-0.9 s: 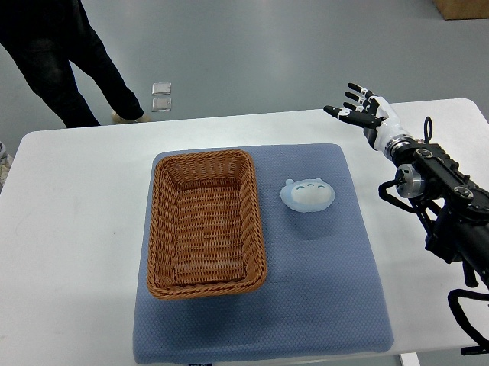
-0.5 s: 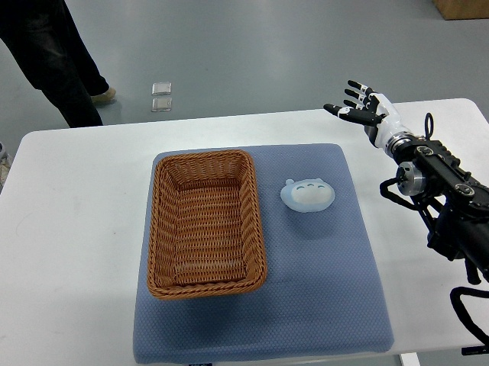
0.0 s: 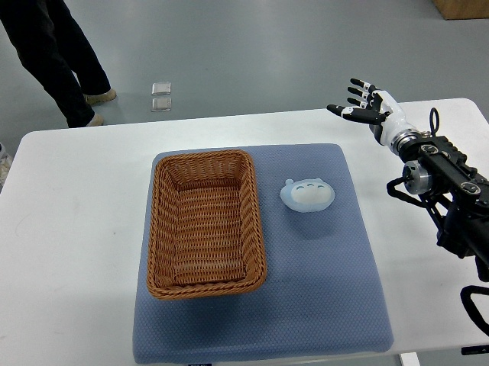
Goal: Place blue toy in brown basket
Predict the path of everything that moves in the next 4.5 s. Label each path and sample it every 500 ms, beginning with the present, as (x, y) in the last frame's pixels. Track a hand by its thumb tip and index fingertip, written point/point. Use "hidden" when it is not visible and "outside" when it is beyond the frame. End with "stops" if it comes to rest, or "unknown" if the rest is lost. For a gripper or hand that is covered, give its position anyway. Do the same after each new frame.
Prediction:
light blue plush toy: (307, 195) (307, 195) (307, 195) (307, 195) (307, 188) (284, 155) (228, 150) (196, 197) (201, 211) (199, 210)
white and black robot hand: (328, 108)/(351, 80) (315, 127)/(318, 77) (309, 173)/(291, 126) (311, 207)/(281, 163) (314, 205)/(293, 166) (286, 166)/(278, 130) (232, 161)/(219, 124) (208, 197)/(178, 157) (249, 163)/(224, 112) (315, 106)/(330, 55)

